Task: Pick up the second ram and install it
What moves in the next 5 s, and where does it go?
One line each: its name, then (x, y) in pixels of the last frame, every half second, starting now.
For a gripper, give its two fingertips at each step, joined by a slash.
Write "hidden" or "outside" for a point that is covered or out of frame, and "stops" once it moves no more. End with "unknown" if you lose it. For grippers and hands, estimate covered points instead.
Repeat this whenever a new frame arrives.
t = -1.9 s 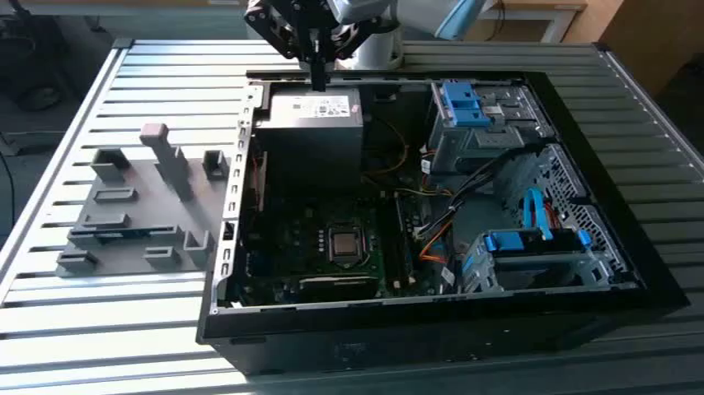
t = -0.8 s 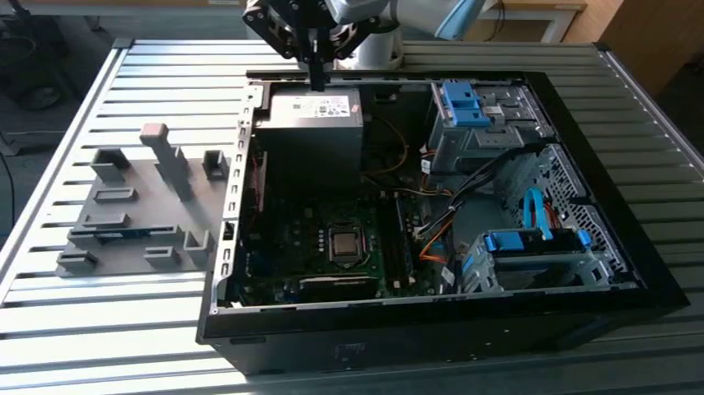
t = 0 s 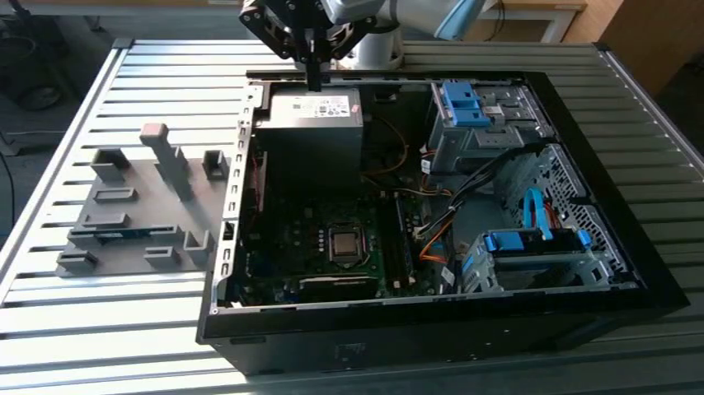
gripper: (317, 89)/(316, 89) (314, 89)/(313, 89) (311, 89)/(311, 89) (309, 89)/(309, 89) (307, 90)/(307, 90) (305, 90)/(304, 90) (302, 90)/(302, 90) (300, 90)/(300, 90) (298, 90)/(298, 90) stops

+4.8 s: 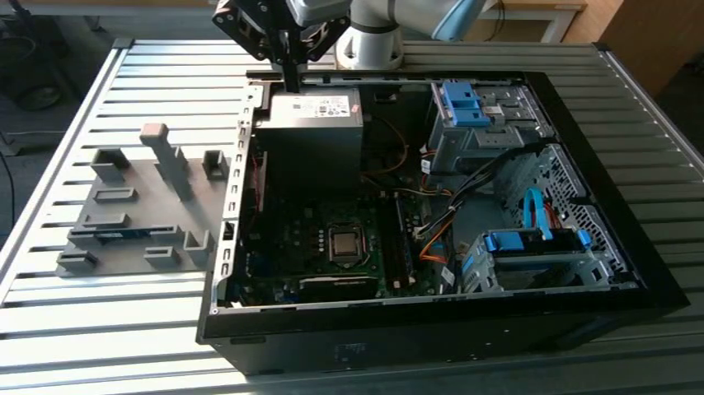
gripper: (295, 90)/(295, 90) (293, 91)/(293, 91) (292, 91)/(291, 91) (290, 91)/(290, 91) (289, 91)/(289, 91) (288, 91)/(287, 91) (286, 91)/(286, 91) (285, 91)/(284, 91) stops

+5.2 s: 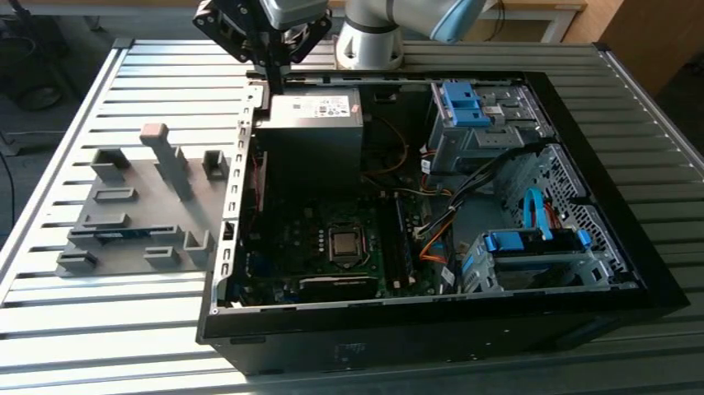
gripper: (280, 92)/(279, 92) (278, 92)/(277, 92) (276, 92)/(276, 92) (275, 92)/(274, 92) (273, 93)/(272, 92) (271, 93)/(271, 93) (270, 93)/(269, 93) stops

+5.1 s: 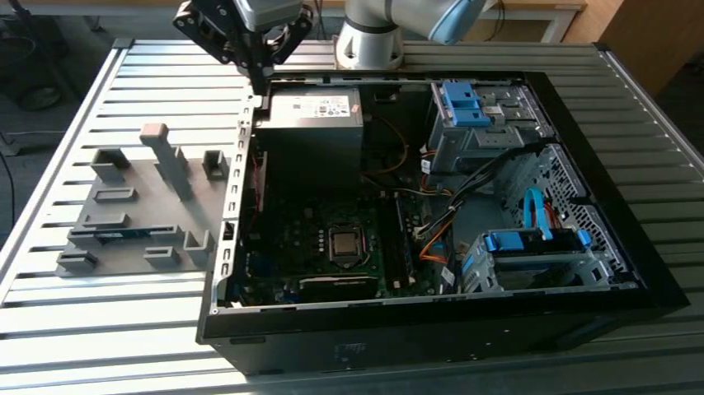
gripper: (264, 93)/(263, 93) (262, 93)/(262, 93) (261, 93)/(260, 93) (259, 94)/(259, 94) (257, 94)/(257, 94) (255, 94)/(255, 94) (254, 94)/(253, 94) (252, 94)/(251, 94) (250, 94)/(249, 94) stops

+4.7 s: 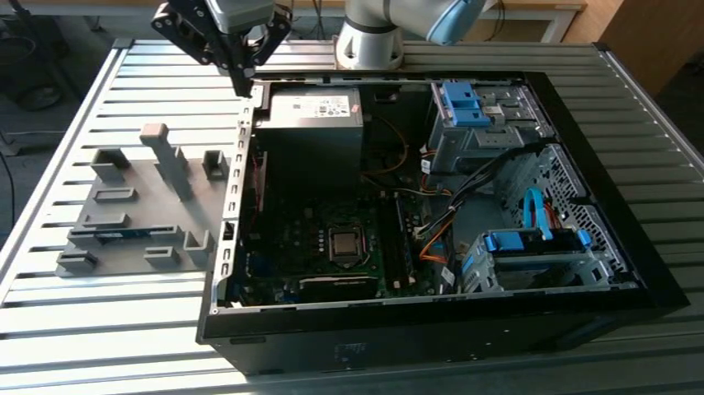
gripper: (247, 94)/(246, 94) (245, 94)/(244, 94) (243, 95)/(242, 95) (241, 95)/(241, 95) (239, 95)/(239, 95) (236, 95)/(236, 95) (232, 95)/(232, 95) (229, 95)/(229, 95) (226, 95)/(226, 95) stops

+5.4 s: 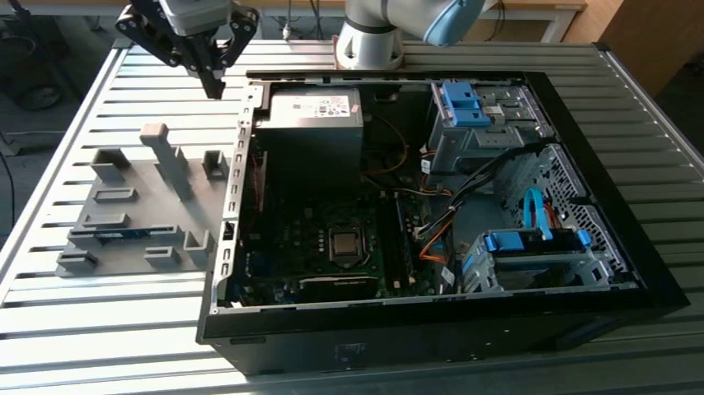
gripper: (219, 96)/(218, 96) (216, 96)/(216, 96) (213, 96)/(213, 96) (210, 96)/(210, 96) (207, 96)/(207, 96) (205, 96)/(204, 96) (201, 97)/(201, 97) (197, 97)/(197, 97) (194, 97)/(193, 97) (191, 97)/(190, 97) (187, 97)/(187, 97)

